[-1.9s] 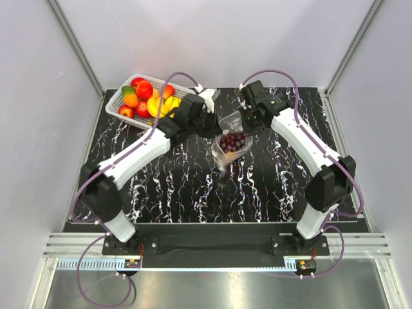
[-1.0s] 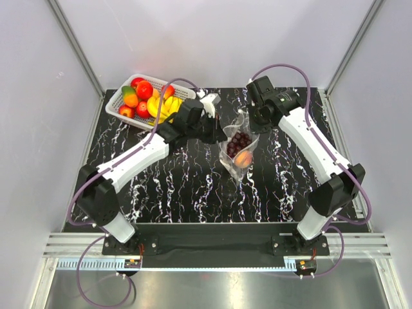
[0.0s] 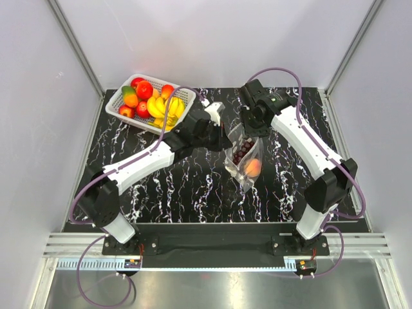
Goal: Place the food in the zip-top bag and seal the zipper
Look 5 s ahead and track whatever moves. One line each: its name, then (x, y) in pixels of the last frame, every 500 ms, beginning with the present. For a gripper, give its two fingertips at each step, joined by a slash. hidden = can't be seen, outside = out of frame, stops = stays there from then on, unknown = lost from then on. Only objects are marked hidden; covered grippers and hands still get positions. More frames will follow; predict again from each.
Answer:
red-orange tomato: (144, 89) (144, 89) (144, 89) (144, 89) (144, 89) (144, 90) (146, 89) (149, 81) (176, 82) (213, 122) (227, 143)
robot's left gripper: (232, 144)/(232, 144) (232, 142)/(232, 142) (219, 139)/(230, 141) (148, 116)/(169, 109) (120, 92)/(140, 84) (131, 95)/(150, 92) (140, 92)/(155, 91) (140, 90)/(156, 90) (163, 86)/(180, 87) (206, 127)/(220, 132) (229, 141)/(242, 146)
robot's right gripper: (247, 138)/(257, 137) (255, 139)/(265, 139) (257, 138)/(257, 138) (253, 134)/(253, 134) stops

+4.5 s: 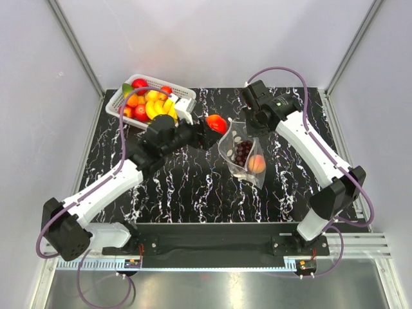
red-orange tomato: (216, 125) (228, 144) (242, 167) stops
small red-yellow mango: (165, 93) (165, 93) (165, 93) (165, 93) (165, 93) (165, 93) hidden hidden (186, 95) (203, 125) (232, 143)
robot's left gripper: (208, 129)/(222, 134) (229, 141)/(243, 147) (229, 145)/(246, 150) (187, 115)/(209, 119) (144, 91)/(165, 93) (148, 88)/(167, 92) (159, 93)/(171, 95) (155, 95)/(167, 96) (164, 90)/(178, 92) (199, 135)/(211, 141) (224, 144)/(235, 150)

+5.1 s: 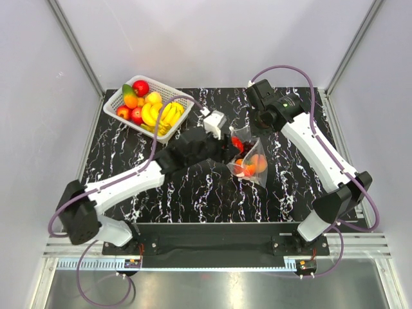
small red-yellow mango: (236, 144) (239, 149) (242, 153) (244, 154) stops
robot's left gripper: (228, 144)/(239, 150) (237, 143)/(250, 147) (223, 139)/(244, 146) (153, 120)/(176, 118) (118, 108)/(134, 101) (125, 111)/(138, 107) (126, 115)/(143, 109) (131, 113)/(147, 108) (135, 114)/(149, 106) (136, 111)/(145, 105) (124, 110)/(139, 100)

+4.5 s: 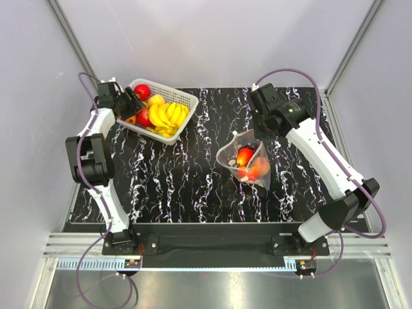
green-orange papaya: hidden hidden hidden (127, 96) (135, 96) (155, 96) (176, 95) (177, 95) (160, 97) (162, 98) (164, 98)
robot's left gripper: (136, 113)/(145, 106) (125, 109)/(139, 100) (127, 105)/(138, 99) (118, 97)/(129, 91) (125, 106)/(136, 101) (129, 106)/(139, 100) (180, 102)/(191, 101) (158, 99)/(169, 96) (142, 109)/(160, 103) (167, 106)/(188, 106) (211, 137)/(229, 145)

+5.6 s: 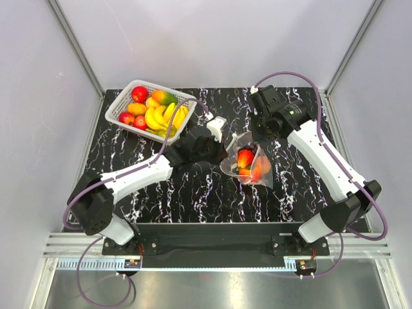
clear zip-top bag with white dots: (247, 160) (233, 164) (225, 167) (224, 167) (226, 167) (227, 166) (228, 166) (230, 166) (222, 178) (230, 182) (232, 181)
dark red grapes: (248, 154) (231, 155) (225, 158) hidden hidden hidden hidden hidden (219, 178) (223, 186) (225, 186)
peach: (262, 165) (240, 175) (233, 178) (232, 178) (233, 177) (235, 175) (235, 175) (237, 176) (240, 182) (240, 188) (241, 188)
red-orange tomato: (250, 174) (231, 180) (222, 182) (221, 182) (222, 180) (223, 178) (223, 179) (226, 180) (224, 190) (234, 197) (236, 197)
small red-yellow mango: (245, 158) (232, 161) (228, 167) (229, 170) (231, 170) (231, 168) (230, 165) (231, 165) (226, 172) (229, 181) (231, 181)
robot's left gripper: (228, 155)/(228, 155) (228, 146)/(228, 146) (219, 145)/(219, 145) (223, 148)/(223, 148) (225, 146)/(225, 146) (230, 144)/(230, 144) (225, 141)/(236, 137) (195, 133)/(213, 131) (182, 141)/(198, 145) (179, 145)/(195, 155) (190, 151)/(200, 168)
robot's right gripper: (256, 141)/(256, 141) (238, 144)/(238, 144) (228, 153)/(228, 153) (223, 161)/(232, 161) (218, 163)/(234, 162) (225, 164)/(238, 162) (234, 163)/(234, 163) (236, 163)/(236, 163) (230, 159)/(230, 159) (233, 161)/(233, 161) (237, 157)/(237, 157)

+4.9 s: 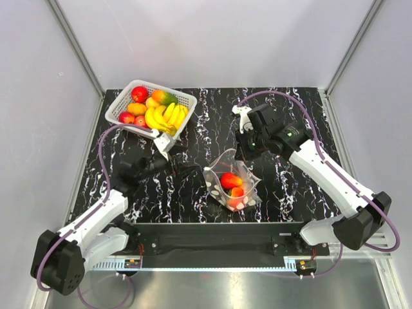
peach: (241, 188) (241, 187) (241, 187) (241, 187) (241, 187) (241, 187) (241, 187) (241, 187) (239, 187) (234, 187) (232, 187)
red-orange tomato: (236, 197) (237, 196) (237, 196) (237, 196) (238, 196) (238, 196) (238, 196) (237, 196) (234, 195) (230, 193) (229, 192)
small red-yellow mango: (231, 181) (232, 180) (232, 180) (232, 179) (232, 179) (232, 178) (232, 180) (232, 180) (230, 179) (226, 178) (224, 176)
robot's left gripper: (188, 148)/(199, 165) (198, 159)/(203, 176) (211, 166)/(213, 176) (215, 168)/(215, 168) (215, 169)/(215, 169) (214, 168)/(214, 168) (214, 170)/(214, 170) (215, 170)/(215, 170) (213, 168)/(213, 168) (209, 162)/(209, 162) (196, 154)/(196, 154)
robot's right gripper: (236, 157)/(236, 157) (238, 156)/(238, 156) (238, 156)/(238, 156) (237, 157)/(239, 156) (230, 155)/(243, 147) (215, 160)/(220, 151) (206, 167)/(209, 158) (206, 167)/(207, 163) (206, 164)/(206, 163) (212, 163)/(212, 162) (219, 168)/(220, 167)

